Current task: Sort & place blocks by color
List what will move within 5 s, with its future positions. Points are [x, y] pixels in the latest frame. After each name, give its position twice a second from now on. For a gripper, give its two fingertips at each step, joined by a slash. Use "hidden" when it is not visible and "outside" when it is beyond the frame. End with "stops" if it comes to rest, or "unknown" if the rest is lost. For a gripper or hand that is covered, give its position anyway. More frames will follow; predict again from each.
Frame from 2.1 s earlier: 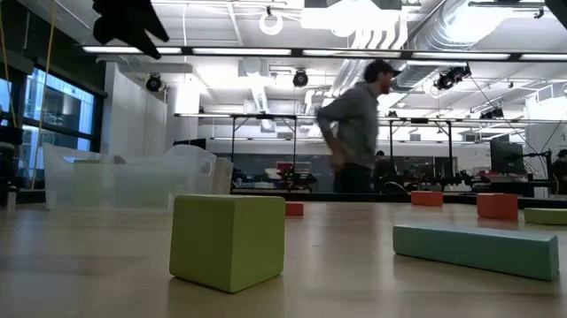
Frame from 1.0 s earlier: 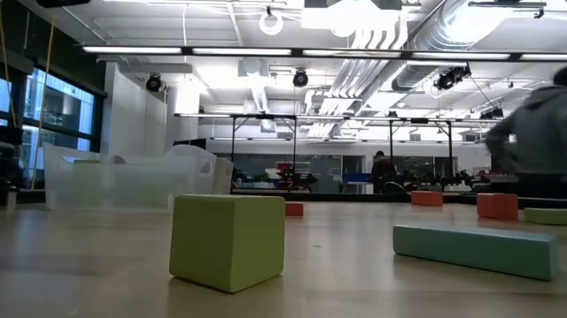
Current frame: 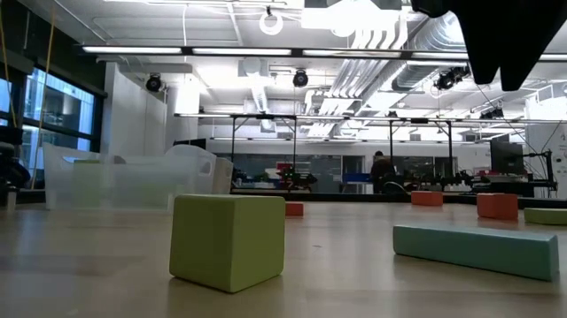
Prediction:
green arch block: hidden hidden hidden hidden hidden hidden hidden hidden hidden [130, 70] [164, 98]
robot's left gripper: outside outside outside outside outside outside outside outside outside [130, 80]/[129, 80] [160, 112]/[159, 112]
robot's right gripper: [486, 86]/[511, 91] [485, 86]/[509, 92] [484, 86]/[508, 92] [478, 85]/[503, 92] [471, 85]/[496, 92] [470, 85]/[496, 92] [469, 84]/[494, 92] [467, 84]/[493, 92] [443, 84]/[471, 92] [412, 86]/[441, 94] [385, 103]/[411, 106]

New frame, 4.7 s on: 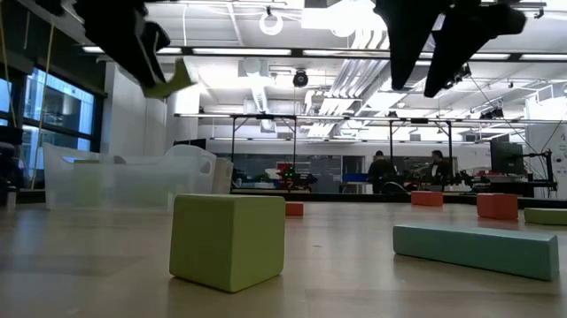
green arch block: [165, 78] [164, 111] [151, 139] [137, 167] [124, 194] [122, 193] [119, 192] stops
robot's left gripper: [157, 91]/[157, 91] [154, 119]/[154, 119] [122, 164]/[122, 164] [116, 184]/[115, 184] [118, 191]/[117, 191] [118, 191]/[115, 190] [129, 181]/[126, 180] [148, 133]/[145, 129] [169, 66]/[167, 59] [164, 47]/[164, 38] [164, 46]/[164, 38]
robot's right gripper: [399, 91]/[428, 98] [381, 112]/[405, 114] [373, 123]/[390, 123] [367, 127]/[383, 126] [346, 126]/[364, 128] [339, 127]/[357, 130] [319, 113]/[331, 124] [301, 111]/[311, 126] [285, 157]/[290, 164] [291, 203]/[295, 203] [290, 215]/[294, 213]

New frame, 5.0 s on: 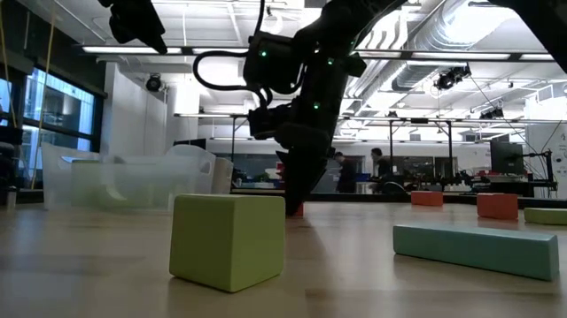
flat red block: [289, 208] [279, 168] [269, 127] [259, 89] [253, 78] [248, 69] [245, 65] [245, 68] [213, 98] [183, 133] [179, 163]
robot's left gripper: [164, 46]/[164, 38] [164, 46]/[164, 38] [174, 54]/[179, 46] [202, 39]/[207, 29] [214, 68]/[220, 59] [234, 67]/[240, 57] [241, 68]/[244, 62] [244, 64]/[244, 64] [216, 95]/[216, 95] [184, 126]/[184, 126] [174, 160]/[174, 160]
robot's right gripper: [290, 215]/[294, 213] [290, 211]/[293, 210] [282, 157]/[285, 159] [262, 94]/[268, 97] [251, 78]/[256, 80] [248, 74]/[254, 75] [246, 71]/[251, 72] [246, 72]/[254, 73] [246, 70]/[261, 72] stops

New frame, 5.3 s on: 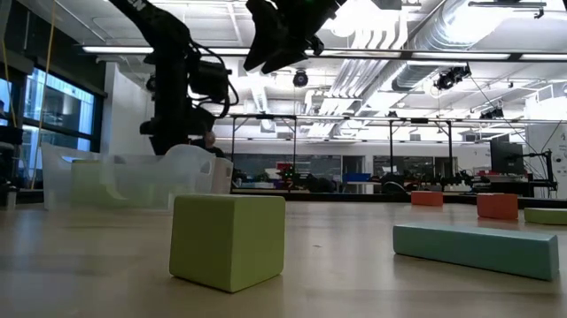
robot's left gripper: [168, 172]/[168, 172] [166, 174]/[168, 175] [168, 161]/[171, 162] [182, 115]/[185, 115] [193, 71]/[197, 68] [197, 63]/[200, 60] stops
robot's right gripper: [246, 68]/[262, 72] [245, 67]/[262, 71] [286, 65]/[303, 72] [328, 75]/[342, 86] [352, 89]/[364, 97] [430, 134]/[435, 135] [455, 138]/[456, 138] [462, 138]/[458, 137] [484, 136]/[469, 133] [494, 122]/[488, 122] [449, 127]/[464, 127]

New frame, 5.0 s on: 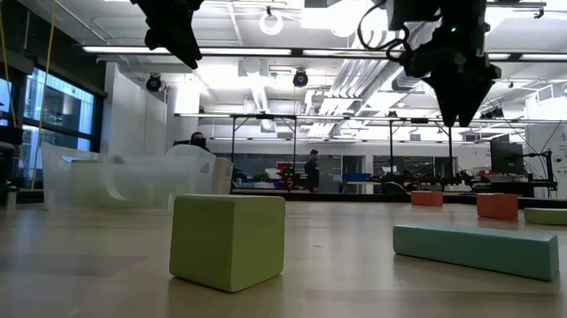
robot's left gripper: [197, 64]/[199, 61] [195, 65]/[197, 64] [205, 58]/[207, 57] [212, 51]/[214, 50] stops
robot's right gripper: [449, 127]/[464, 127] [420, 134]/[441, 135] [385, 128]/[406, 133] [380, 118]/[397, 123] [391, 115]/[407, 119] [396, 138]/[413, 141] [405, 166]/[423, 168] [412, 178]/[430, 178] [415, 178]/[432, 178] [417, 182]/[436, 183] [421, 191]/[440, 190]

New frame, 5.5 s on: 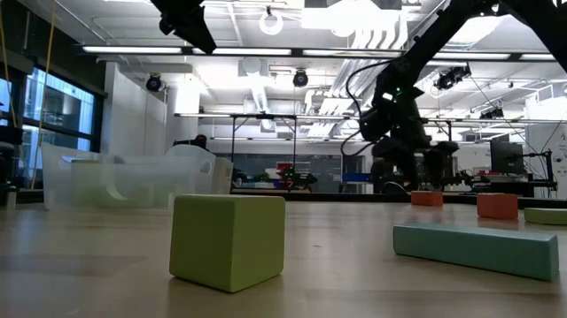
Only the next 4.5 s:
robot's right gripper: [419, 187]/[440, 187] [396, 194]/[417, 195] [400, 190]/[422, 193] [405, 196]/[426, 196] [398, 205]/[418, 202] [395, 199]/[414, 198] [403, 180]/[423, 179] [418, 184]/[440, 184] [417, 190]/[440, 189] [420, 194]/[442, 192]

